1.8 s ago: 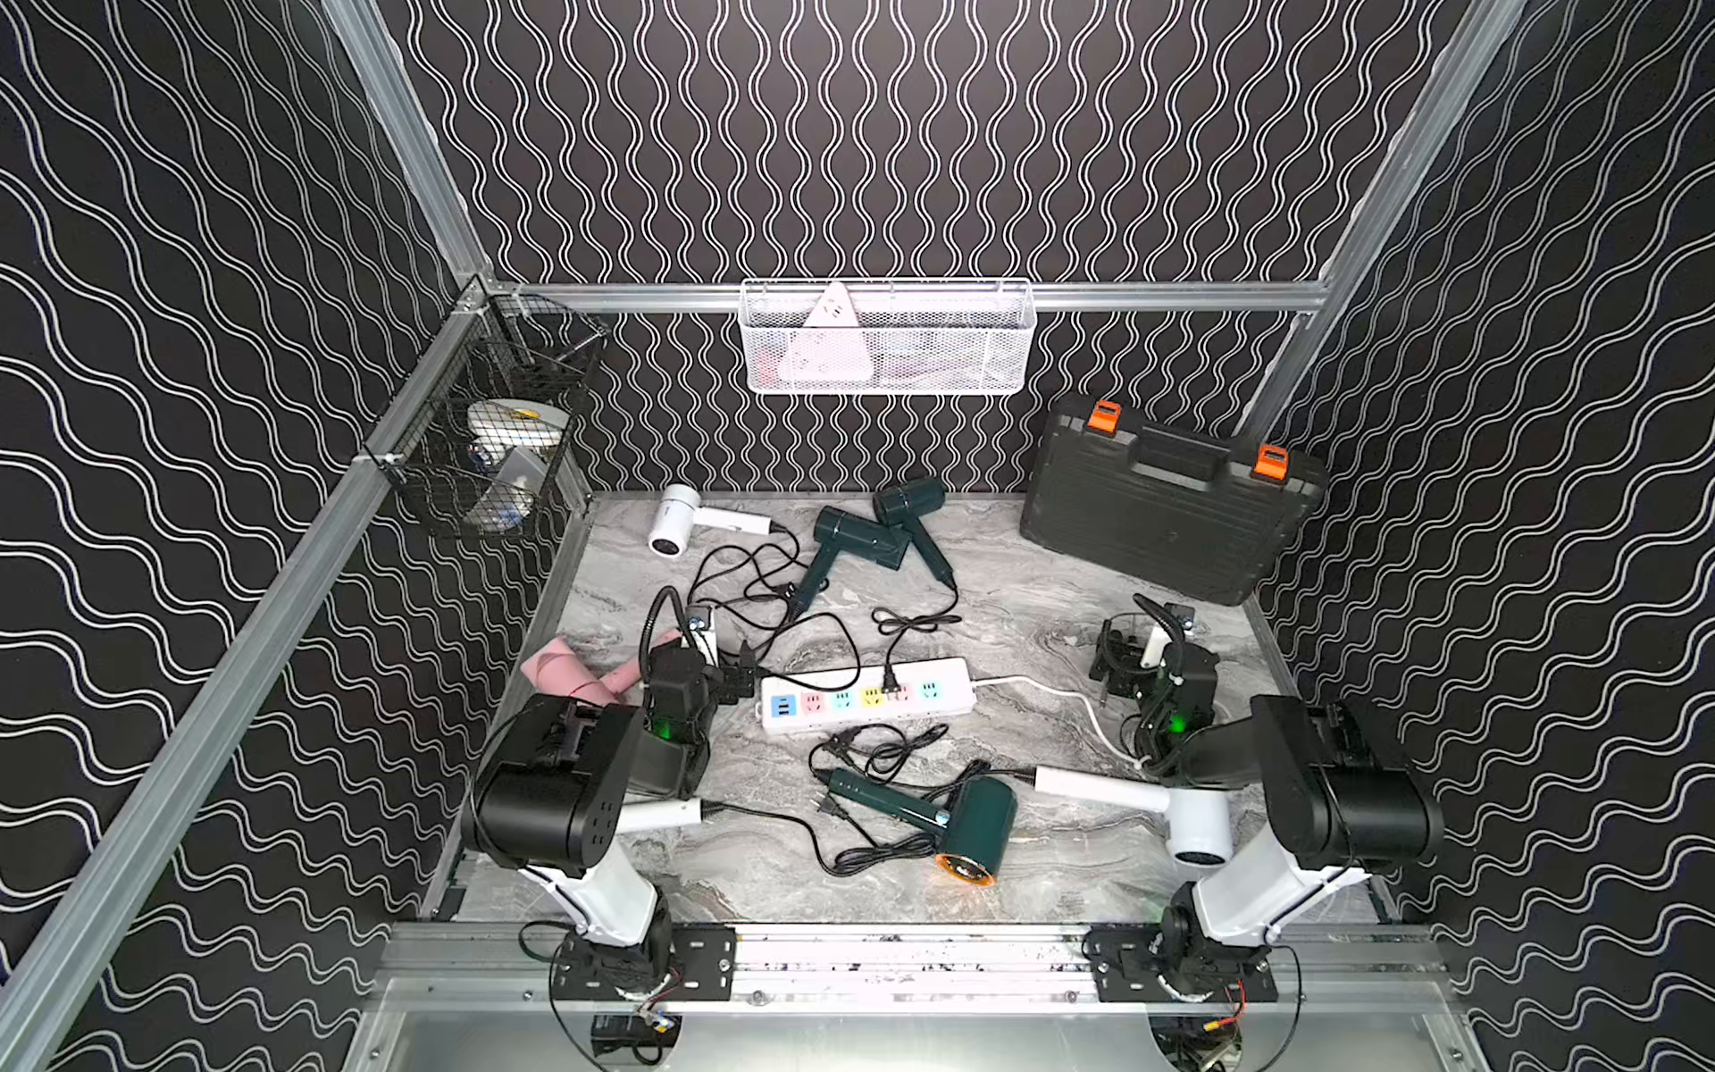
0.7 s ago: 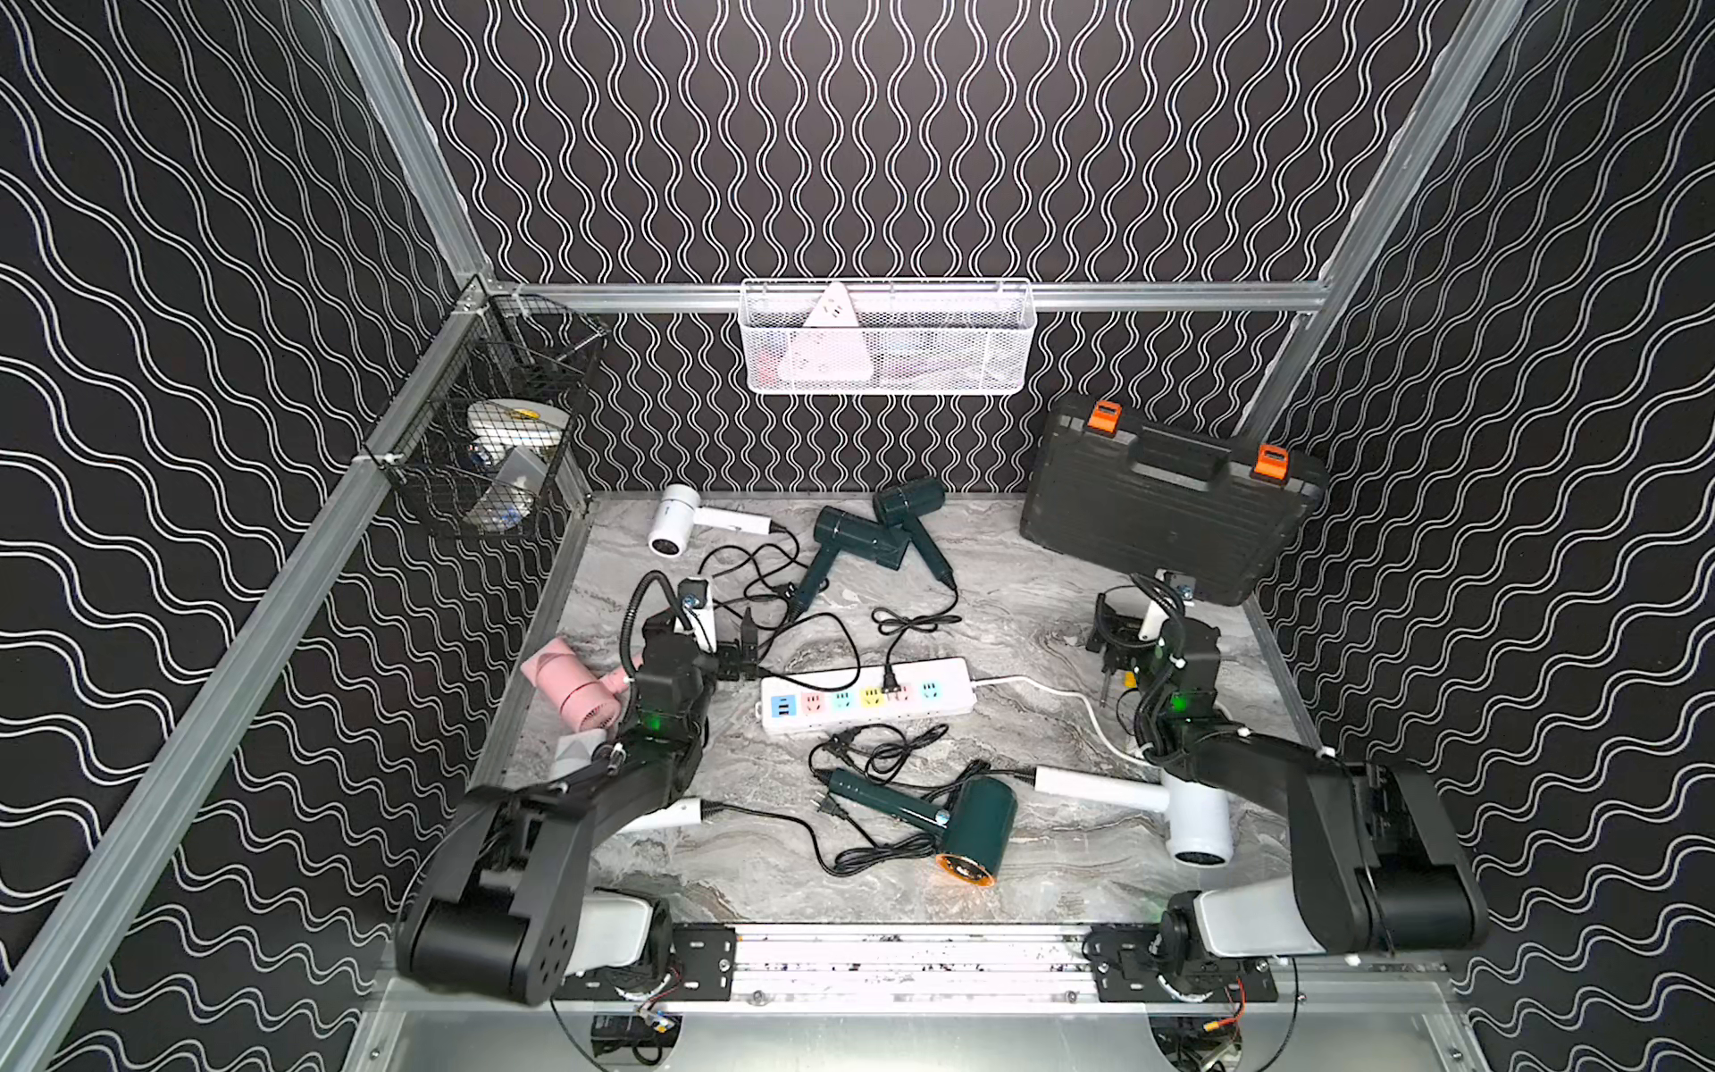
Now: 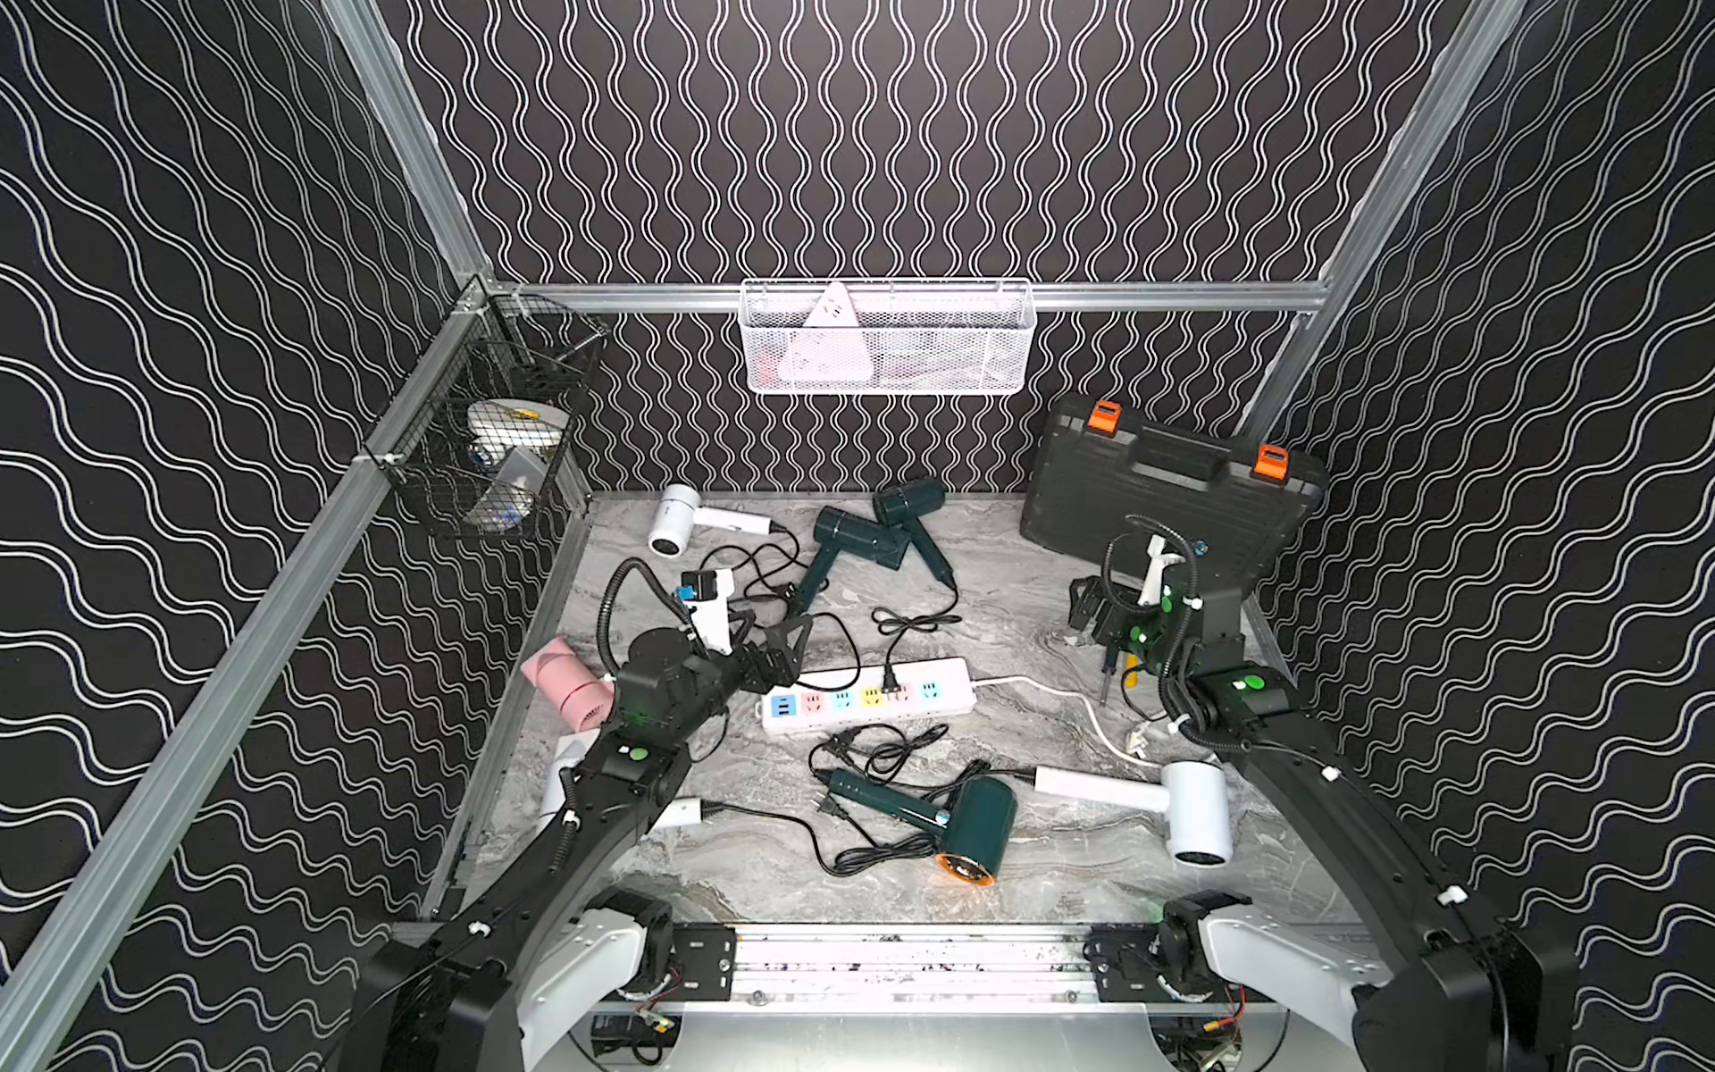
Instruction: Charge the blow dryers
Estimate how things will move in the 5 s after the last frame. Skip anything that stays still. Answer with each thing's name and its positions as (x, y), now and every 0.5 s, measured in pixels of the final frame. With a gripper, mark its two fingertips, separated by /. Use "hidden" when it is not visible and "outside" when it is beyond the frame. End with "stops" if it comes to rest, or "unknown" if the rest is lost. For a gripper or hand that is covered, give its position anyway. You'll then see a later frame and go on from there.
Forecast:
black power plug: (890, 681) (890, 681) (890, 681) (890, 681) (894, 671) (902, 647) (896, 633) (895, 646) stops
robot's left gripper: (755, 614)/(810, 619) (754, 668)/(802, 654) (760, 657)/(806, 643) (764, 661)/(809, 646) (771, 659)/(815, 646) (820, 654)/(864, 655) (880, 669)/(914, 679) (882, 674)/(904, 680) stops
robot's right gripper: (1074, 585)/(1139, 605) (1002, 619)/(1057, 638) (918, 650)/(963, 654) (882, 654)/(911, 655) (885, 658)/(894, 658) (900, 614)/(904, 615) (892, 601)/(896, 603) (891, 615)/(894, 617) (888, 619)/(892, 621) (883, 623)/(893, 628) (891, 621)/(917, 635)

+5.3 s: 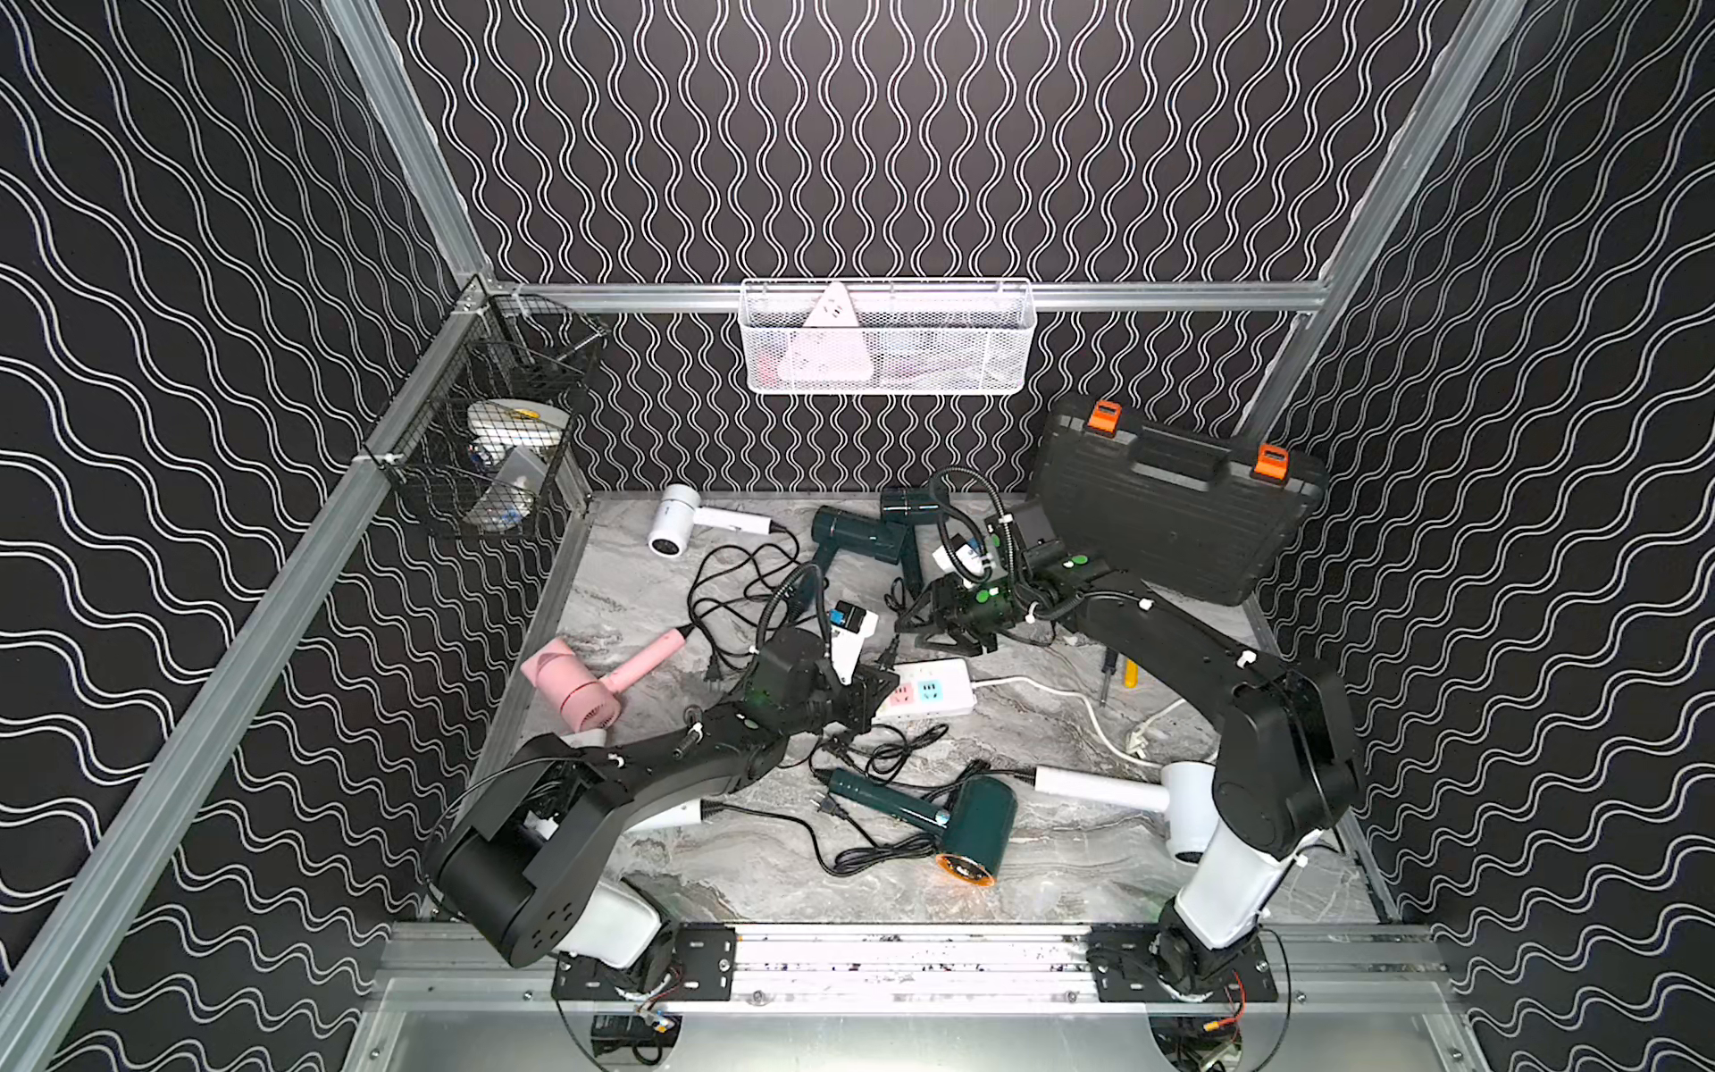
black power plug: (887, 654) (891, 658) (895, 659) (936, 631) (947, 654) (941, 679) (929, 684) (926, 687) (925, 693) (925, 705) (919, 718)
robot's left gripper: (895, 679)/(899, 680) (900, 681)/(904, 683) (902, 683)/(906, 685) (867, 661)/(917, 683) (802, 652)/(860, 654) (789, 656)/(846, 651) stops
robot's right gripper: (895, 627)/(916, 642) (893, 643)/(907, 653) (892, 650)/(900, 657) (925, 624)/(930, 626) (971, 629)/(977, 630) (938, 663)/(944, 663) (927, 661)/(934, 661) (928, 665)/(935, 664) (927, 665)/(934, 665) (927, 677)/(933, 676) (925, 686)/(932, 685)

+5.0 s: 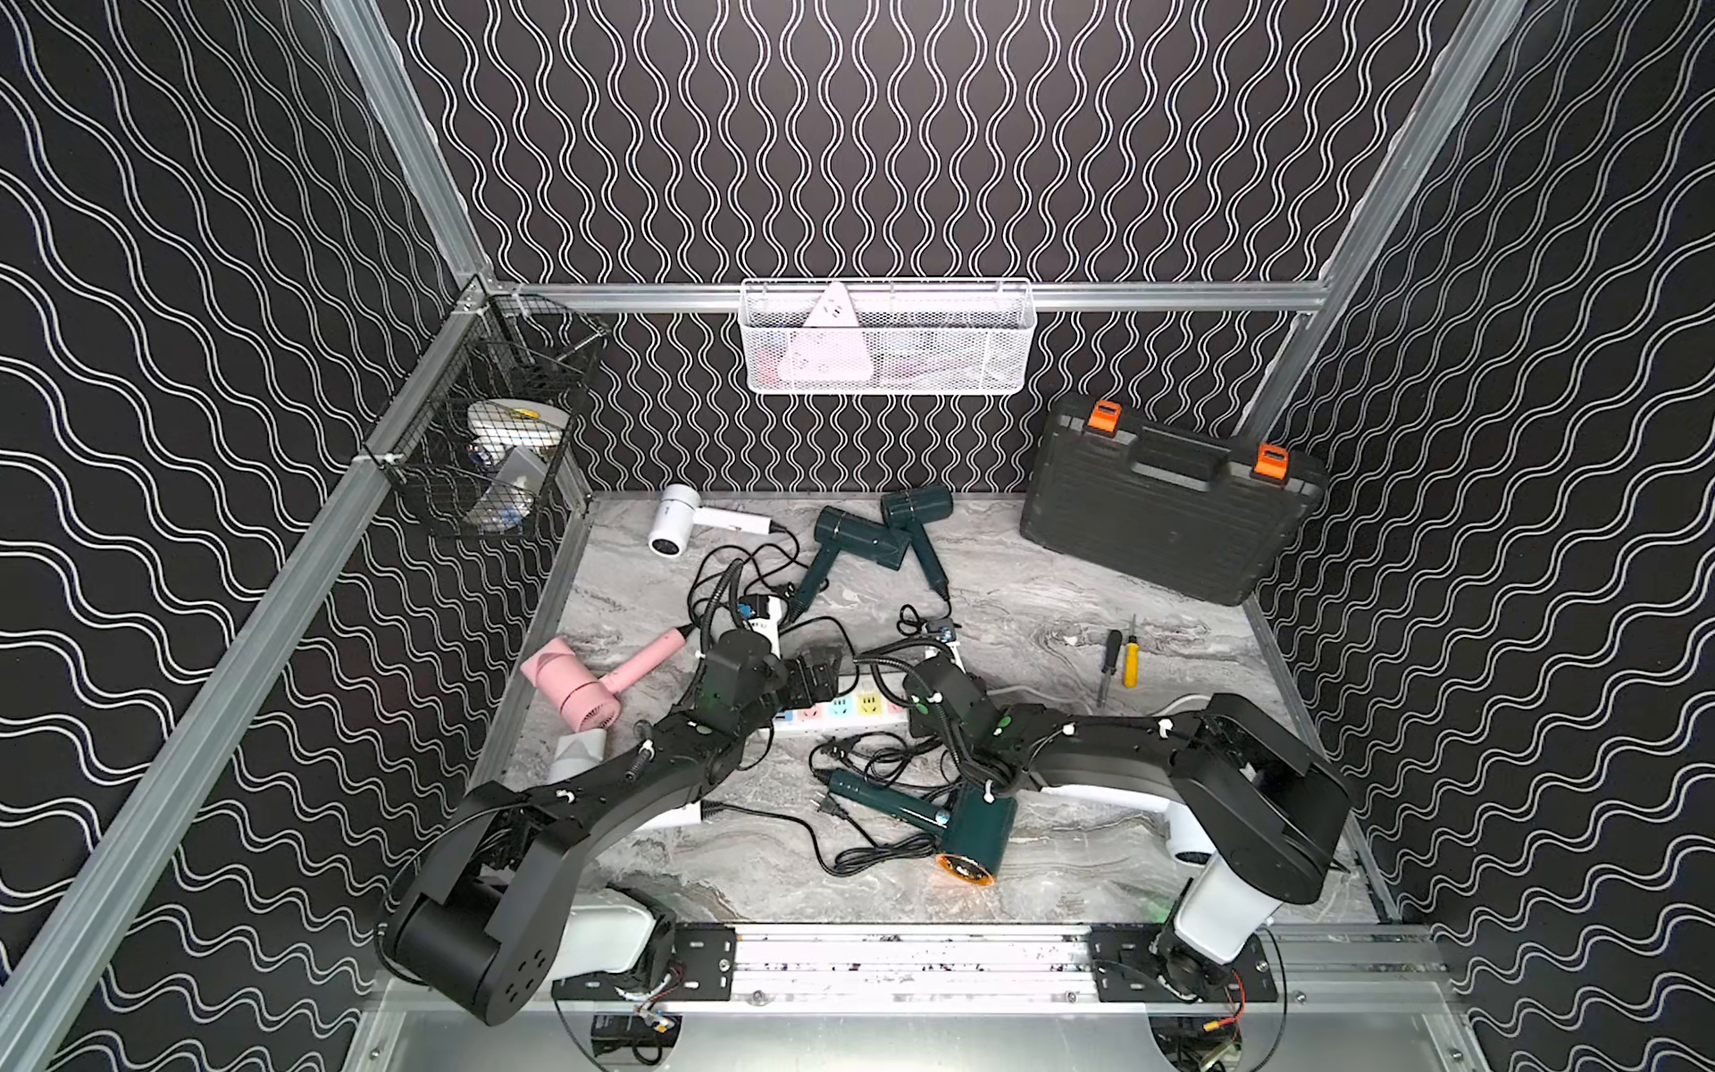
white power strip: (866, 708) (871, 689) (903, 659) stops
dark green blow dryer: (844, 549) (844, 549) (844, 549) (844, 549) (844, 549) (844, 549) (847, 549) (844, 543) (842, 527) (838, 512) (827, 508)
black power plug: (919, 718) (919, 689) (959, 649) stops
robot's left gripper: (783, 659)/(839, 652) (778, 657)/(835, 650) (767, 657)/(826, 648) (763, 656)/(822, 646) (748, 639)/(810, 625) (762, 590)/(816, 581) (799, 559)/(839, 560) (818, 567)/(833, 567) (813, 531)/(832, 531) (816, 543)/(835, 540) (798, 528)/(817, 525)
robot's right gripper: (925, 686)/(932, 685) (933, 660)/(940, 659) (966, 634)/(972, 634) (949, 620)/(1008, 618) (978, 652)/(1039, 662) (1007, 651)/(1068, 670) (1025, 646)/(1084, 670) (1026, 645)/(1085, 670) (1028, 642)/(1087, 668) (1028, 643)/(1087, 669) (1012, 650)/(1071, 670)

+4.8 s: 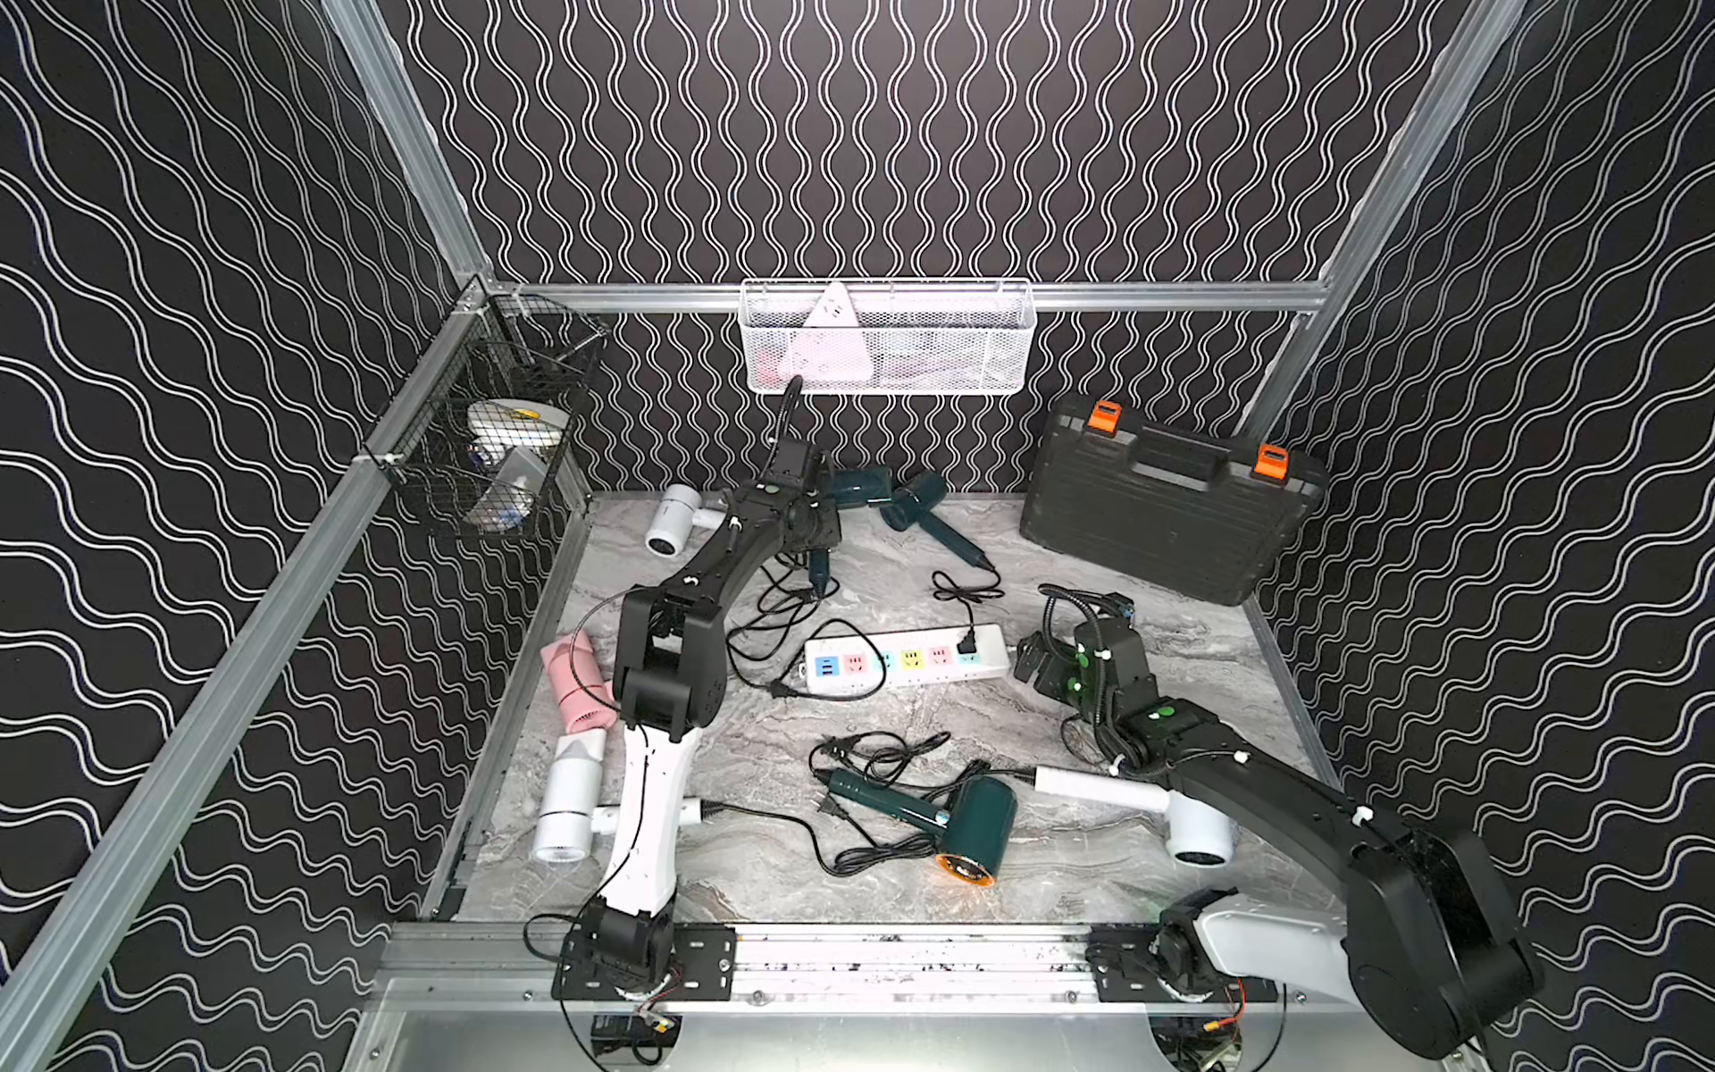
dark green blow dryer: (836, 509) (812, 506) (791, 498) (781, 470) (766, 474) (744, 498) (724, 508) stops
black power plug: (785, 595) (785, 595) (785, 595) (785, 595) (785, 595) (785, 595) (785, 595) (786, 595) (789, 593) (798, 576) (818, 541)
robot's left gripper: (811, 533)/(830, 529) (781, 516)/(800, 512) (768, 522)/(786, 518) (758, 510)/(776, 504) (741, 508)/(757, 501) (724, 534)/(739, 525) (709, 547)/(724, 536) stops
robot's right gripper: (1021, 644)/(1080, 669) (997, 660)/(1054, 676) (978, 657)/(1026, 666) (957, 637)/(999, 646) (894, 602)/(929, 608) (825, 585)/(856, 589) (799, 589)/(824, 589) (795, 591)/(813, 590) (787, 592)/(803, 592) (792, 577)/(804, 578) (818, 512)/(829, 516)

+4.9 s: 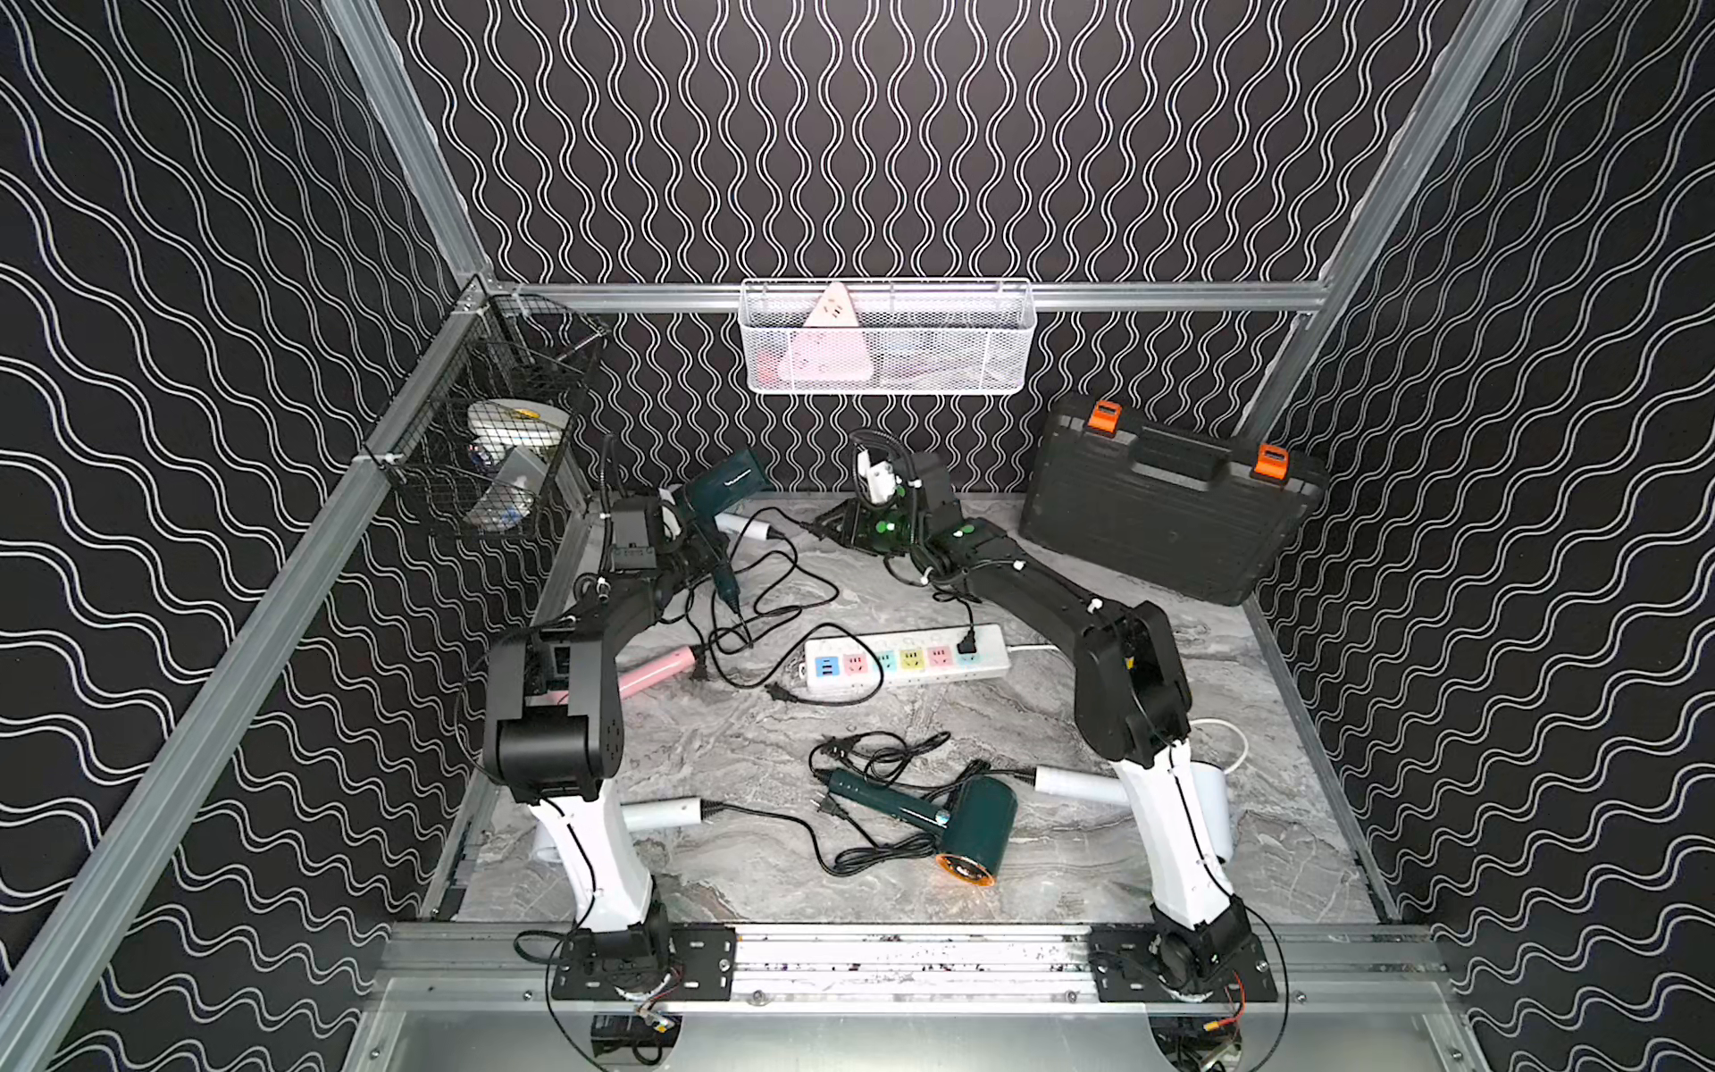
dark green blow dryer: (724, 507) (717, 501) (716, 504) (737, 517) (783, 518) (817, 528) (823, 539) stops
black power plug: (817, 531) (822, 581) (820, 625) (817, 632) (817, 632) (817, 635) (831, 632) (836, 626) stops
robot's left gripper: (710, 547)/(725, 537) (707, 538)/(722, 528) (711, 542)/(725, 532) (725, 554)/(740, 545) (765, 547)/(783, 543) (791, 550)/(808, 547) (775, 538)/(810, 530) (755, 591)/(803, 564) (798, 635)/(846, 627) (839, 631)/(860, 629) (852, 632)/(856, 632)
robot's right gripper: (813, 522)/(825, 526) (861, 489)/(873, 493) (921, 495)/(934, 498) (855, 550)/(877, 552) (819, 598)/(850, 600) (810, 617)/(838, 618) (820, 622)/(826, 622) (826, 589)/(829, 590) stops

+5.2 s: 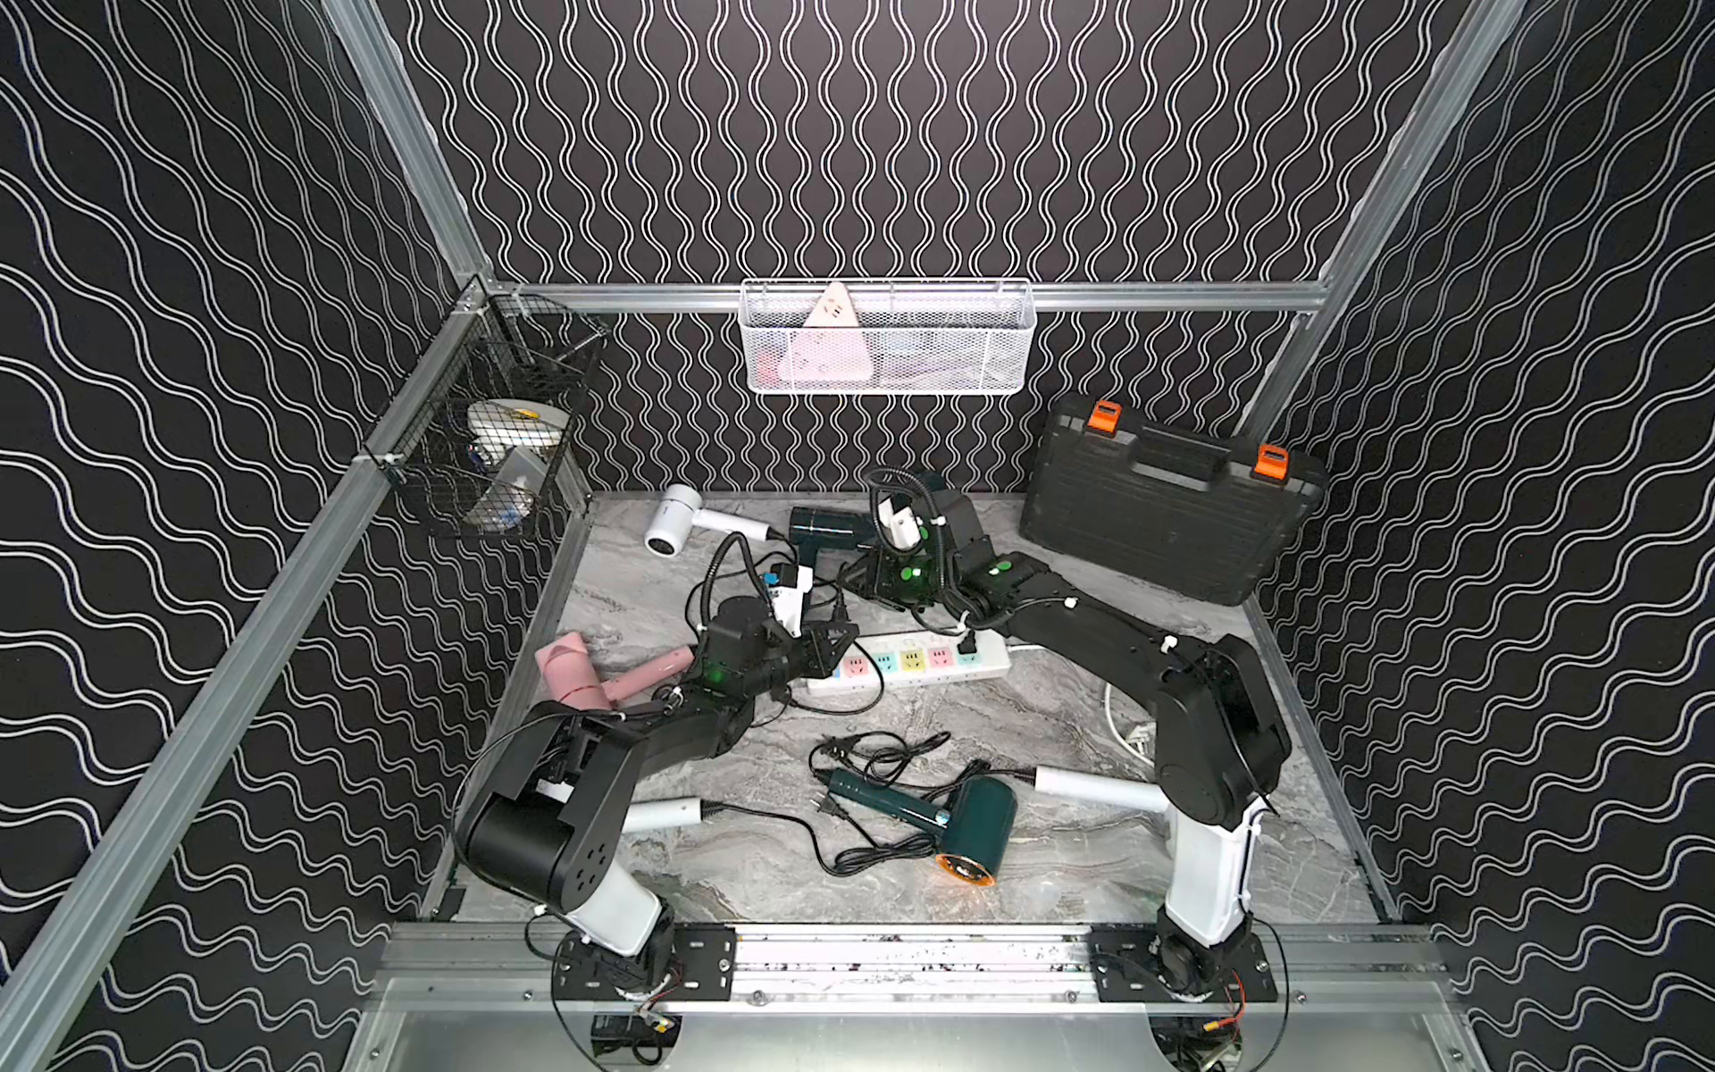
black power plug: (839, 614) (868, 614) (882, 622) (898, 628) (915, 634) (932, 641) (932, 649) (935, 654) (939, 662) stops
robot's left gripper: (855, 630)/(859, 629) (882, 640)/(886, 642) (890, 644)/(894, 646) (889, 648)/(897, 652) (812, 642)/(869, 650) (765, 655)/(822, 644) (761, 661)/(816, 645) stops
robot's right gripper: (836, 579)/(849, 584) (866, 594)/(887, 604) (872, 617)/(887, 624) (882, 625)/(886, 627) (912, 629)/(919, 629) (930, 625)/(938, 624) (935, 635)/(943, 635) (939, 637)/(947, 636) (941, 645)/(948, 644) (943, 660)/(951, 659) (942, 640)/(950, 640)

